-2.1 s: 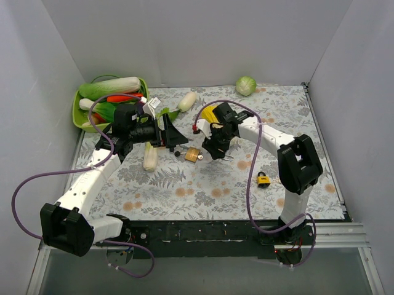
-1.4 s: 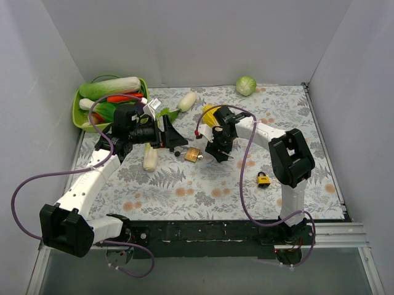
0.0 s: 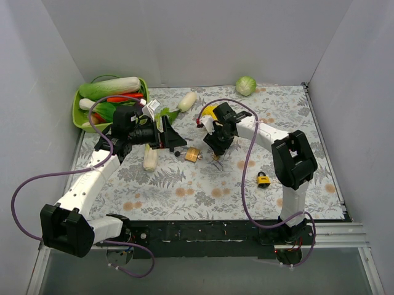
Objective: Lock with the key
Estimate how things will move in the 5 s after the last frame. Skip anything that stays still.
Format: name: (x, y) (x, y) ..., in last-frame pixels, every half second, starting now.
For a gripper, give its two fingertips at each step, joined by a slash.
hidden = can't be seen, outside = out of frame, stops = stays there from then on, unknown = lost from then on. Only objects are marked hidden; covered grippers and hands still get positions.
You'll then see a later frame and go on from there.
small brass padlock: (217, 162) (217, 162) (217, 162) (213, 160) hidden hidden hidden hidden (203, 142) (204, 153) (203, 164)
small silver key: hidden hidden hidden hidden hidden hidden hidden hidden (204, 133) (210, 147) (211, 160)
robot's left gripper: (176, 144)/(187, 142) (175, 145)/(186, 142) (174, 145)/(186, 142) (172, 146)/(184, 144) (176, 152)/(185, 151) (191, 147)/(206, 146) (202, 145)/(213, 145) (207, 144)/(210, 144) (207, 147)/(208, 147) (200, 165)/(201, 166) (195, 172)/(195, 173)
robot's right gripper: (216, 155)/(221, 147) (215, 159)/(222, 152) (214, 160)/(219, 155) (209, 158)/(211, 157) (205, 137)/(208, 135) (209, 130)/(213, 130) (207, 130)/(211, 130) (206, 131)/(210, 131) (201, 126)/(217, 125) (222, 133)/(228, 119) (218, 175)/(214, 157)

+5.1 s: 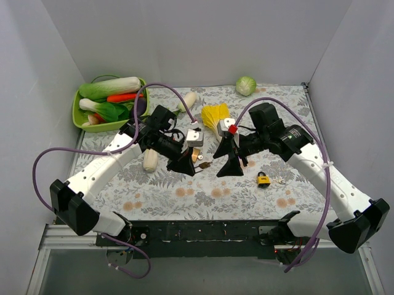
small brass padlock: (202, 167) (203, 169) (200, 171) (205, 150) (203, 150) (203, 151) (203, 153) (204, 155) stops
small silver key: (211, 163) (212, 165) hidden hidden hidden hidden hidden (215, 152) (215, 154) hidden hidden
robot's left gripper: (195, 174)/(195, 175) (196, 176)/(196, 177) (195, 175)/(195, 181) (181, 161)/(185, 173) (188, 150)/(190, 161) (195, 154)/(196, 160) (196, 160)/(196, 161) (197, 161)/(197, 162) stops
robot's right gripper: (216, 175)/(213, 158) (207, 174)/(205, 164) (204, 167)/(204, 167) (211, 148)/(211, 148) (208, 147)/(208, 147) (207, 147)/(207, 147) (209, 153)/(208, 146) (210, 163)/(209, 152) (208, 160)/(208, 160) stops

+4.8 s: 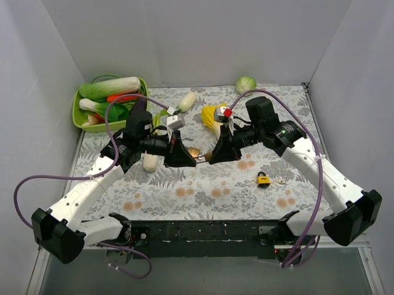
small brass padlock: (204, 158) (204, 159) (205, 159) (203, 163) (203, 164) (202, 166) (197, 165) (198, 162) (198, 161) (198, 161) (197, 165)
small silver key: hidden hidden hidden (213, 162) (213, 163) (214, 164) (243, 171) (246, 176) (248, 180) stops
robot's left gripper: (197, 163)/(197, 163) (198, 163)/(198, 164) (199, 163)/(199, 164) (196, 167)/(196, 168) (196, 168)/(197, 169) (195, 169)/(196, 170) (191, 170)/(191, 171) (192, 165)/(192, 166) (192, 165)/(192, 166) (192, 165)/(192, 166) (190, 170)/(191, 171)
robot's right gripper: (208, 160)/(208, 160) (207, 162)/(207, 162) (208, 165)/(207, 160) (217, 163)/(217, 156) (213, 165)/(212, 162) (215, 164)/(215, 164) (245, 171)/(245, 171) (254, 180)/(254, 180) (249, 180)/(249, 180) (246, 181)/(249, 182) (233, 168)/(246, 168)

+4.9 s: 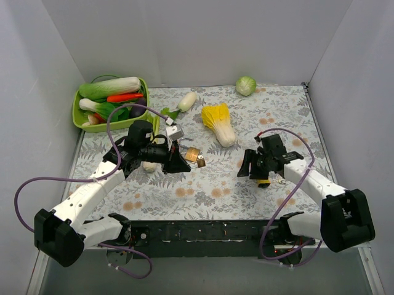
small brass padlock: (197, 163) (198, 172) (199, 178) hidden hidden hidden hidden hidden (238, 179) stops
robot's left gripper: (191, 168)/(191, 169) (192, 176)/(192, 176) (192, 185)/(192, 185) (193, 185)/(193, 185) (193, 185)/(193, 184) (193, 185)/(194, 184) (181, 173)/(189, 170) (165, 145)/(180, 144) (165, 150)/(180, 148) stops
robot's right gripper: (238, 175)/(249, 177) (225, 158)/(235, 141) (207, 187)/(204, 163) (204, 190)/(200, 174) (204, 188)/(201, 173) (203, 185)/(201, 178) (217, 179)/(218, 172) (236, 178)/(242, 176) (234, 180)/(240, 180) (235, 182)/(241, 182) (231, 180)/(244, 181)

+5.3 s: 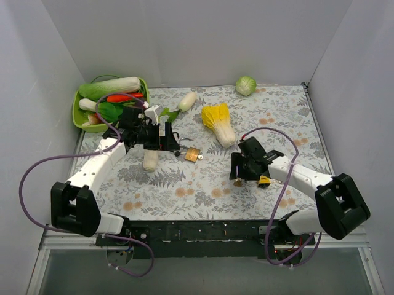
large brass padlock with key: (191, 152) (191, 152) (191, 152) (191, 153) (192, 154) (195, 154) (203, 151) (208, 153) (211, 155) (213, 155) (213, 153)
robot's left gripper: (163, 147)/(180, 147) (171, 130)/(181, 141) (182, 139)/(179, 156) (194, 146)/(188, 162) (194, 152)/(190, 163) (197, 152)/(193, 164) (206, 145)/(202, 158) (211, 147)/(207, 161) (214, 149)/(211, 164) (201, 134)/(201, 157) (182, 135)/(186, 161)
robot's right gripper: (231, 178)/(245, 178) (222, 166)/(236, 159) (228, 159)/(242, 151) (231, 153)/(244, 146) (234, 152)/(247, 146) (229, 153)/(241, 149) (224, 153)/(233, 151) (215, 158)/(221, 157) (210, 157)/(213, 158) (213, 159)/(213, 160) (217, 153)/(217, 152)

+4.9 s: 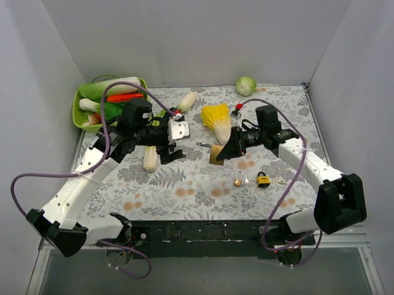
large brass padlock with key: (214, 153) (210, 152) (205, 150) (203, 149) (203, 151) (201, 154) (200, 156) (201, 159) (202, 161) (204, 167) (205, 169)
robot's left gripper: (183, 129)/(186, 156) (186, 135)/(189, 159) (188, 140)/(189, 157) (192, 149)/(192, 152) (191, 155)/(191, 157) (190, 158)/(190, 160) (190, 160)/(191, 162) (195, 163)/(195, 165) (193, 164)/(193, 166) (196, 169)/(196, 171) (195, 170)/(195, 172)
robot's right gripper: (216, 157)/(217, 156) (215, 157)/(215, 154) (209, 156)/(209, 152) (207, 152)/(206, 149) (206, 154)/(205, 150) (204, 158)/(203, 154) (200, 160)/(200, 156) (201, 165)/(201, 161) (201, 166)/(201, 162) (208, 165)/(208, 146) (221, 171)/(221, 161)

